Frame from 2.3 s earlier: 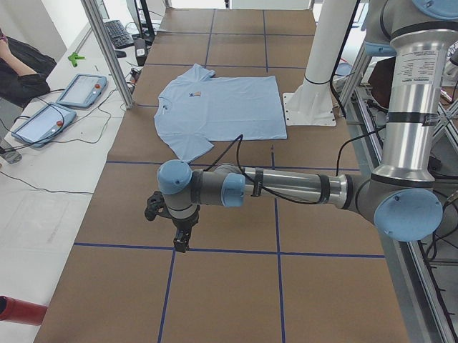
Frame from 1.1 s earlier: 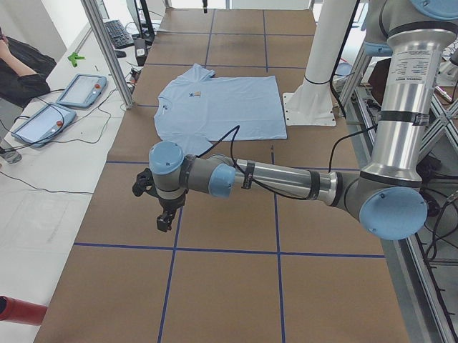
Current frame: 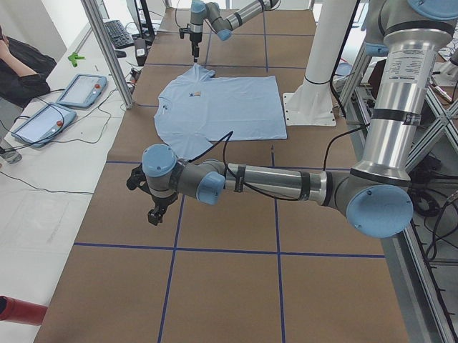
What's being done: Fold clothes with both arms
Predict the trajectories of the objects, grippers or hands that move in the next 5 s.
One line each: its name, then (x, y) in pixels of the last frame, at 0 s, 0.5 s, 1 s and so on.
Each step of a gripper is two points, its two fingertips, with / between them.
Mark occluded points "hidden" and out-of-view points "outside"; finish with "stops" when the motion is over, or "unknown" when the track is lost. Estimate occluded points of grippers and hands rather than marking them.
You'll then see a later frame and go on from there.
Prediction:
robot's left gripper: (160, 220)/(175, 199) (160, 220)/(175, 199) (160, 220)/(175, 199) (160, 220)/(174, 199) (159, 220)/(174, 199) (158, 221)/(173, 200) (157, 220)/(171, 198) (153, 206)/(164, 184) (161, 179)/(167, 160) (172, 163)/(174, 146) (179, 164)/(180, 148)
robot's right gripper: (196, 63)/(194, 57) (197, 68)/(195, 61) (197, 69)/(196, 63) (196, 67)/(196, 67) (194, 70)/(194, 70) (189, 84)/(189, 84) (184, 95)/(183, 91) (185, 95)/(184, 86) (187, 81)/(188, 73) (192, 65)/(194, 57) (194, 58)/(196, 51)

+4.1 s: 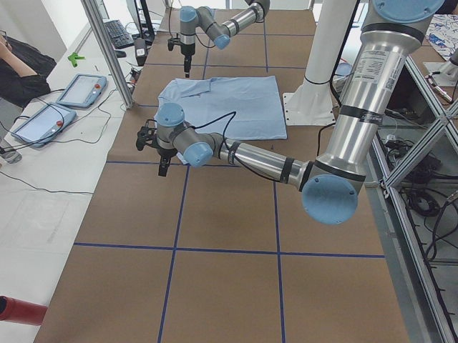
robot's left gripper: (163, 174)/(169, 156) (173, 163)/(175, 147) (180, 164)/(180, 149) (180, 167)/(181, 153) (181, 167)/(181, 154) (182, 166)/(183, 156) (183, 162)/(183, 158) (185, 155)/(185, 155) (189, 131)/(189, 131) (192, 110)/(192, 110) (188, 114)/(187, 107)
robot's right gripper: (188, 78)/(189, 70) (193, 62)/(195, 55) (194, 58)/(196, 51) stops

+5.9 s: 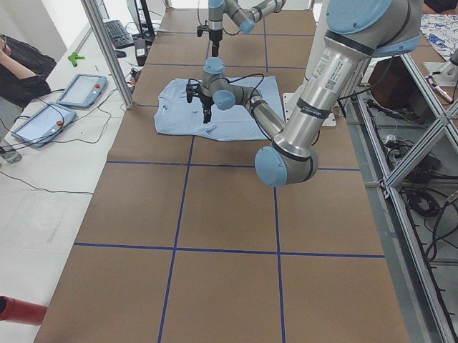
robot's left gripper: (206, 123)/(205, 109) (225, 126)/(224, 110) (228, 123)/(228, 107) (229, 121)/(229, 105) (229, 120)/(230, 104) (229, 120)/(230, 104) (231, 122)/(231, 105) (258, 128)/(254, 113) (285, 135)/(277, 122) (290, 142)/(282, 130) (290, 143)/(282, 132)
robot's right gripper: (216, 64)/(218, 57) (245, 70)/(246, 64) (264, 78)/(265, 71) (271, 81)/(271, 73) (273, 81)/(273, 76) (273, 79)/(273, 79) (273, 77)/(273, 77) (270, 74)/(270, 74) stops

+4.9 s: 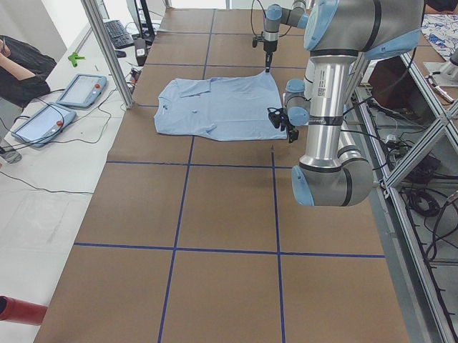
light blue t-shirt: (221, 107) (221, 107) (221, 107) (221, 107) (221, 107) (221, 107) (222, 106) (223, 105) stops
robot's left gripper: (290, 142)/(282, 131) (289, 143)/(282, 132) (288, 142)/(281, 131) (287, 141)/(280, 131) (286, 142)/(280, 132) (284, 138)/(282, 136) (284, 132)/(284, 132) (288, 121)/(288, 121) (295, 111)/(295, 111) (291, 106)/(291, 105) (262, 106)/(262, 106)
robot's right gripper: (268, 73)/(268, 72) (267, 72)/(267, 72) (266, 72)/(266, 72) (266, 72)/(266, 72) (266, 72)/(266, 71) (266, 72)/(266, 71) (266, 70)/(266, 70) (274, 61)/(274, 61) (287, 52)/(287, 52) (279, 54)/(279, 54) (253, 54)/(253, 54)

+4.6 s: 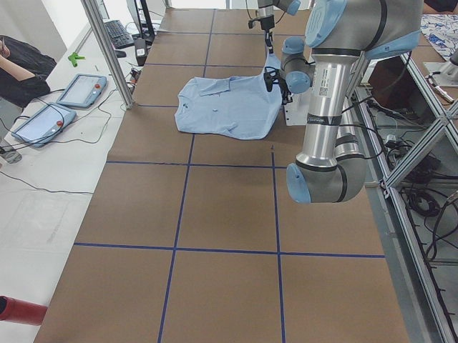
light blue t-shirt: (231, 104) (225, 104) (219, 105) (214, 105) (209, 106) stops
robot's left gripper: (285, 105)/(284, 104) (255, 109)/(255, 109) (228, 112)/(228, 112) (203, 116)/(203, 116) (187, 129)/(187, 128) (183, 132)/(183, 132) (181, 129)/(181, 129) (181, 130)/(181, 128) (182, 133)/(180, 121) (186, 124)/(183, 111) (187, 122)/(184, 108)
robot's right gripper: (273, 54)/(273, 54) (246, 54)/(246, 54) (221, 57)/(221, 57) (205, 59)/(205, 58) (192, 63)/(192, 63) (189, 66)/(189, 65) (189, 68)/(189, 68) (189, 72)/(191, 70) (194, 72)/(200, 67) (221, 76)/(225, 71) (231, 78)/(233, 72)

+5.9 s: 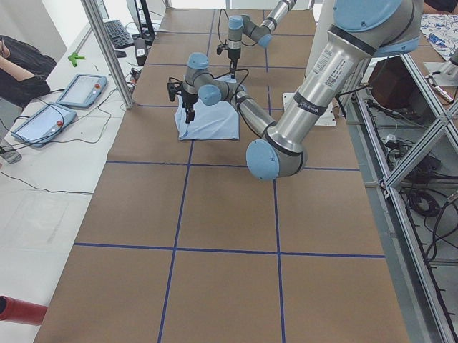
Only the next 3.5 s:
light blue t-shirt: (208, 107) (222, 100) (236, 94) (242, 93) (249, 92) stops
robot's left gripper: (187, 123)/(184, 109) (188, 124)/(185, 110) (191, 123)/(187, 109) (197, 120)/(193, 106) (226, 118)/(220, 104) (252, 123)/(243, 112) (257, 126)/(247, 117) (256, 128)/(248, 119)
robot's right gripper: (233, 79)/(234, 78) (245, 74)/(245, 74) (280, 70)/(280, 69) (296, 71)/(295, 69) (272, 67)/(272, 63) (247, 62)/(249, 59) (244, 63)/(246, 60) (244, 63)/(246, 60)

